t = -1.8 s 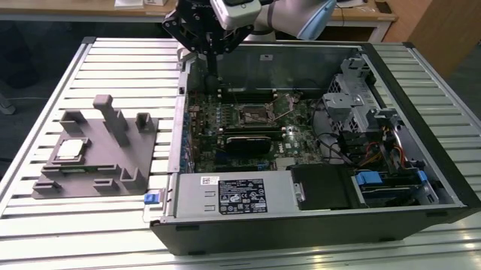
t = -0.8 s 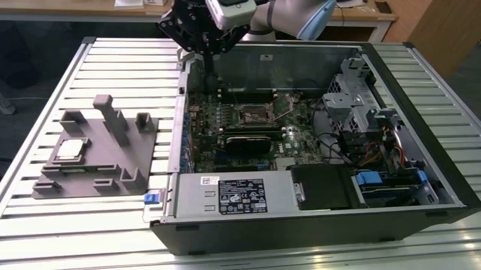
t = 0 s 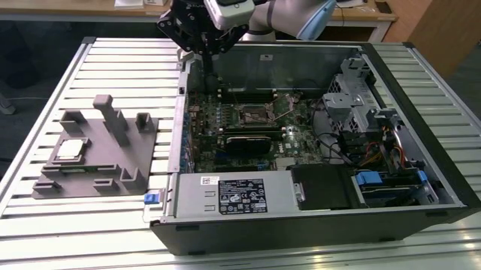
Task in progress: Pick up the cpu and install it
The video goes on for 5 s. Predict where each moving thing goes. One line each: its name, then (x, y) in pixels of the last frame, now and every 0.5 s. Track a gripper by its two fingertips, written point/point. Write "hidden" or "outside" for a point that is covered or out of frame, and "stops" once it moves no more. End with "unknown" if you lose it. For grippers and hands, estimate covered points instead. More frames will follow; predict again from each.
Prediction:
gripper: (209, 78)/(209, 78) (209, 78)/(208, 78) (208, 78)/(207, 78) (206, 78)/(205, 78) (204, 78)/(203, 78) (202, 78)/(202, 78) (200, 78)/(200, 78) (198, 78)/(198, 78) (195, 78)/(194, 78) (188, 78)/(188, 78) (182, 78)/(181, 78)

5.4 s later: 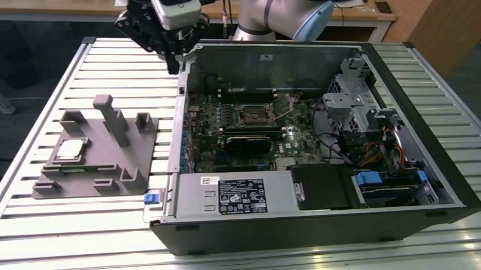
gripper: (176, 78)/(176, 78) (170, 79)/(169, 79) (165, 79)/(165, 79) (161, 79)/(160, 79) (156, 79)/(156, 79) (151, 79)/(151, 79) (146, 79)/(146, 79) (139, 79)/(139, 79) (131, 79)/(130, 79) (124, 79)/(124, 79) (117, 79)/(117, 79)

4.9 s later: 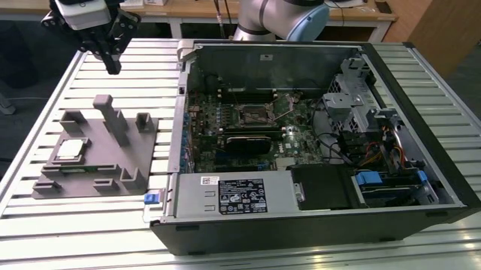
gripper: (119, 79)/(119, 79) (112, 79)/(112, 79) (109, 80)/(109, 80) (106, 80)/(105, 80) (101, 80)/(100, 80) (97, 81)/(96, 81) (94, 81)/(94, 81) (91, 81)/(91, 81) (85, 81)/(84, 81) (77, 81)/(76, 81) (69, 81)/(69, 81)

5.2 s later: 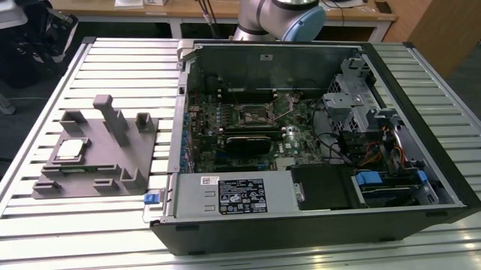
gripper: (66, 82)/(66, 82) (61, 82)/(61, 82) (56, 82)/(56, 82) (53, 82)/(53, 82) (48, 83)/(47, 83) (43, 83)/(43, 83) (40, 84)/(39, 84) (37, 84)/(36, 84) (32, 85)/(32, 85) (27, 85)/(27, 85) (26, 85)/(25, 85)

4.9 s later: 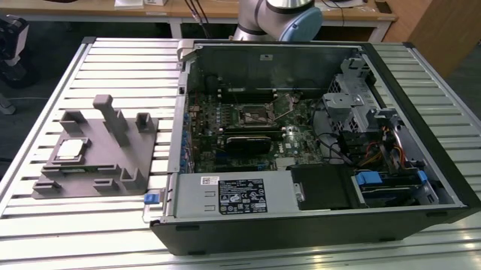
gripper: (25, 85)/(25, 85) (26, 86)/(26, 86) (27, 88)/(27, 88) (29, 90)/(29, 90) (30, 94)/(29, 94) (31, 98)/(31, 98) (34, 102)/(30, 102) (42, 104)/(24, 104) (47, 106)/(20, 105) (51, 106)/(14, 105) (53, 107)/(15, 107)

